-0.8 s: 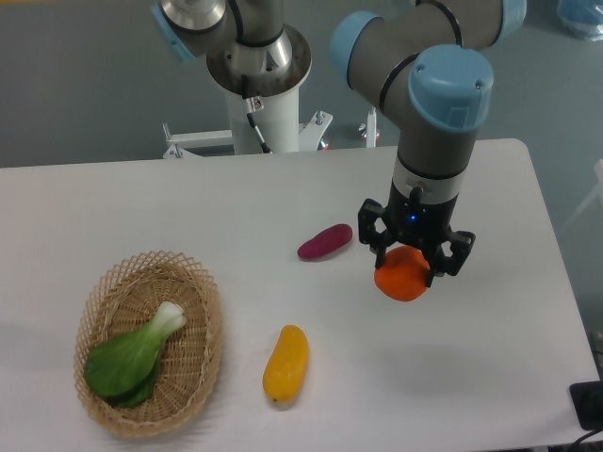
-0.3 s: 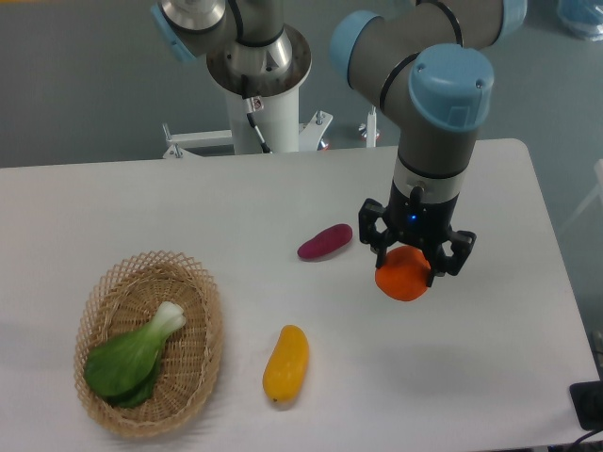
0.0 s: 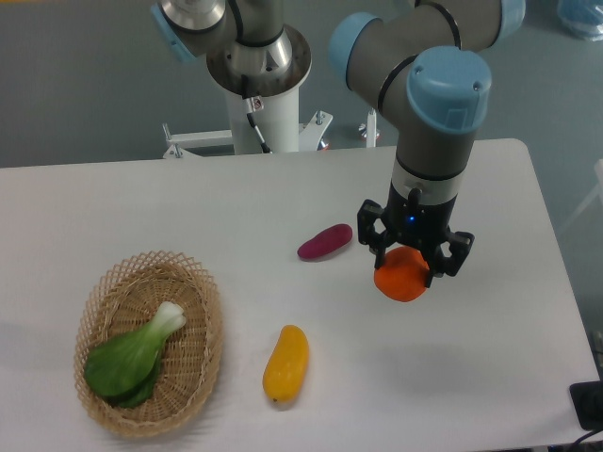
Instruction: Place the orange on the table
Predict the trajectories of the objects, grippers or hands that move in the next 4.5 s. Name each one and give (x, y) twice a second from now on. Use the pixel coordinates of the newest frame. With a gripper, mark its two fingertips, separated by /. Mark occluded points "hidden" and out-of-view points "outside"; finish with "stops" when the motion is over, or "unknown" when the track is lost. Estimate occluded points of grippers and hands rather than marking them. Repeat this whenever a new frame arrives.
orange: (401, 274) (392, 287) (385, 337) (369, 346) (361, 349) (360, 349) (360, 349) (380, 358) (389, 363) (389, 363)
gripper: (419, 280)/(387, 268) (406, 287)/(377, 276) (401, 343)/(372, 335) (384, 355)/(357, 348) (380, 352)/(346, 343) (380, 352)/(345, 342) (380, 352)/(343, 342) (386, 351)/(342, 339) (391, 353)/(342, 340) (417, 350)/(360, 335)

